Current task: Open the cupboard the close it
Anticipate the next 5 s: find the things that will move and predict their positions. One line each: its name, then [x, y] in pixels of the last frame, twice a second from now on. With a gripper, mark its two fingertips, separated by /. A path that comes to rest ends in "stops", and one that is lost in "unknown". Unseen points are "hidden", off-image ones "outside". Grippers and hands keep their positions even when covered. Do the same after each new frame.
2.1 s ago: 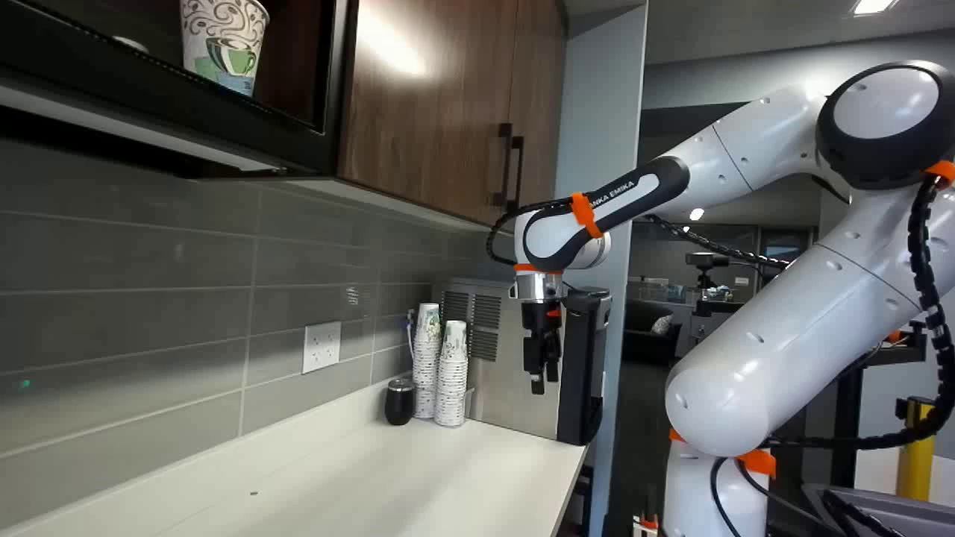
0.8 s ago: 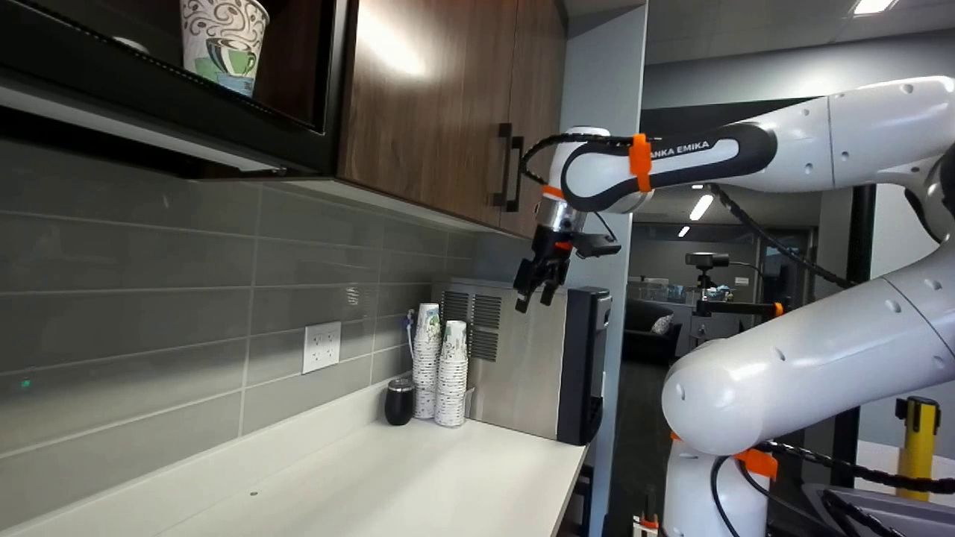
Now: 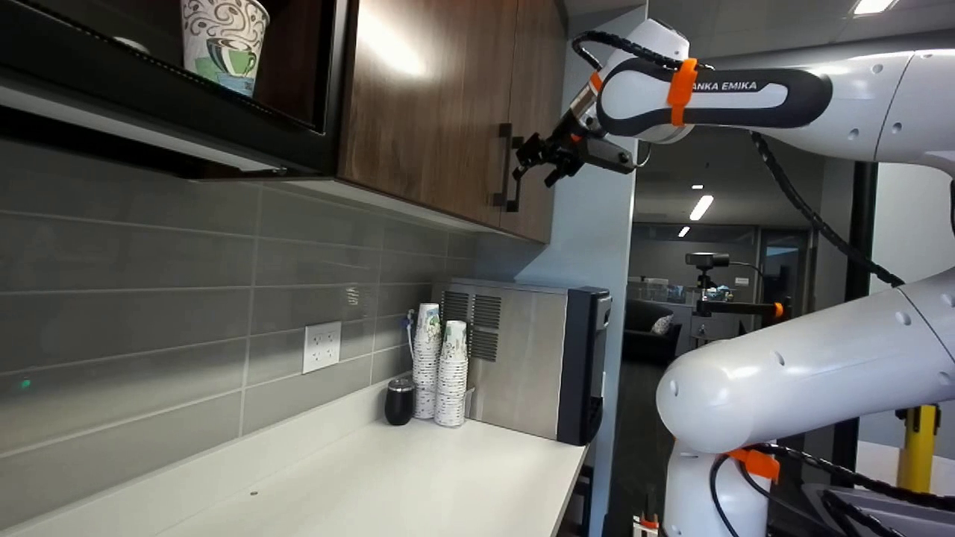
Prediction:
brown wooden cupboard door: [428, 101] [428, 101] [428, 101] [428, 101] [428, 101] [428, 101] [428, 101] [431, 101] [439, 101] [448, 102] [460, 102]
gripper: [545, 186]/[516, 180] [550, 145]/[519, 137] [554, 148]/[523, 142] [538, 160]/[507, 157] [527, 168]/[496, 165] [530, 172]/[500, 169] [533, 174]/[503, 173] [538, 177]/[507, 176] [552, 182]/[520, 181] [569, 187]/[537, 185] [591, 194]/[558, 193]

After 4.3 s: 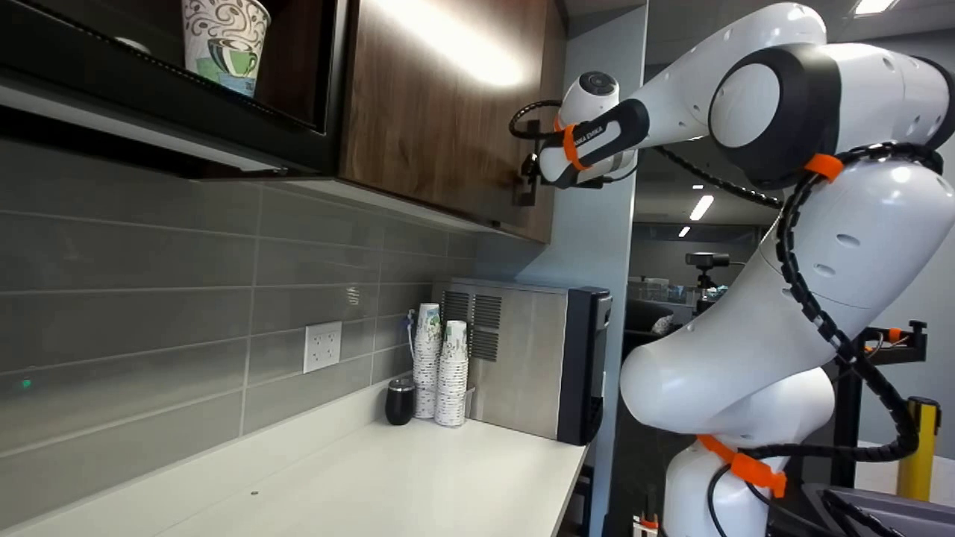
brown wooden cupboard door: [445, 101] [456, 102] [467, 103] [477, 103] [479, 105] [482, 106] [482, 105] [477, 103] [467, 103] [452, 102] [437, 101]
gripper: [563, 184]/[531, 183] [584, 195]/[551, 194] [605, 193]/[572, 193] [622, 191]/[588, 193] [626, 189]/[594, 193] [626, 188]/[594, 193] [626, 189]/[593, 193] [619, 190]/[587, 193] [599, 192]/[567, 193] [571, 191]/[541, 193] [544, 192]/[516, 192]

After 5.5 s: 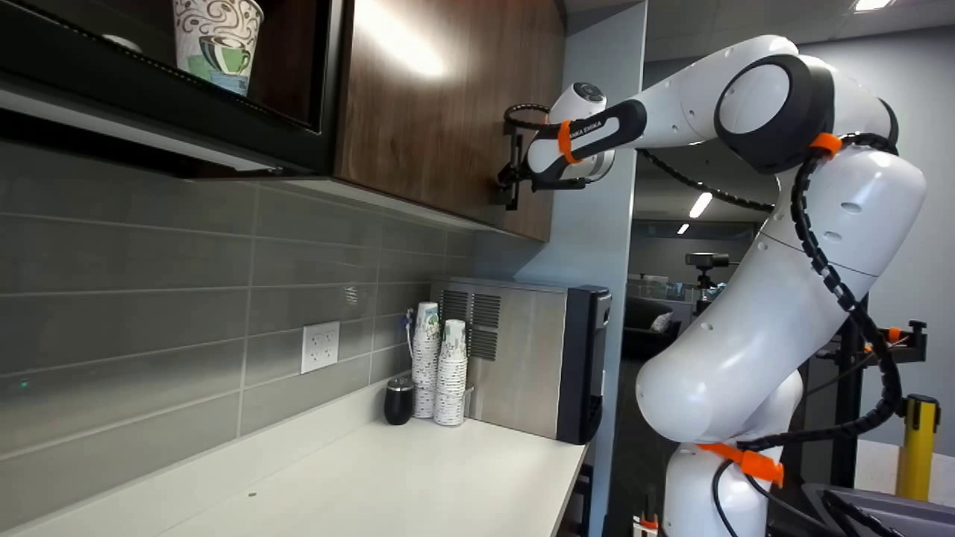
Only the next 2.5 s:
gripper: [532, 189]/[504, 191] [519, 183]/[491, 186] [510, 183]/[482, 185] [504, 207]/[478, 210] [517, 247]/[499, 252] [520, 268]/[506, 275]

